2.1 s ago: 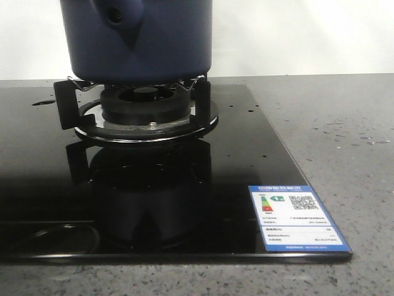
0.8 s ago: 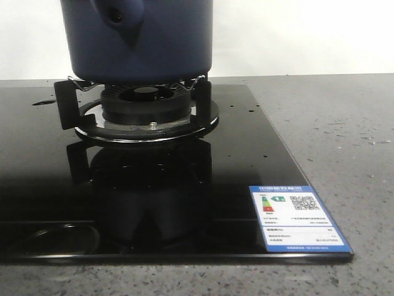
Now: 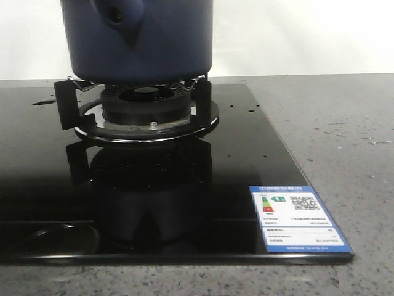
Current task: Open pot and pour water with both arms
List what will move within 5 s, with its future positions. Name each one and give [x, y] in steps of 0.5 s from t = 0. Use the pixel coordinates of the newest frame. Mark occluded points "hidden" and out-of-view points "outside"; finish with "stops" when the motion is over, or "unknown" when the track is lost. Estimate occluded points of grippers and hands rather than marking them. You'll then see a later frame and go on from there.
light blue ribbed bowl: hidden hidden hidden [325, 0] [341, 51] [351, 88] [352, 97] stops

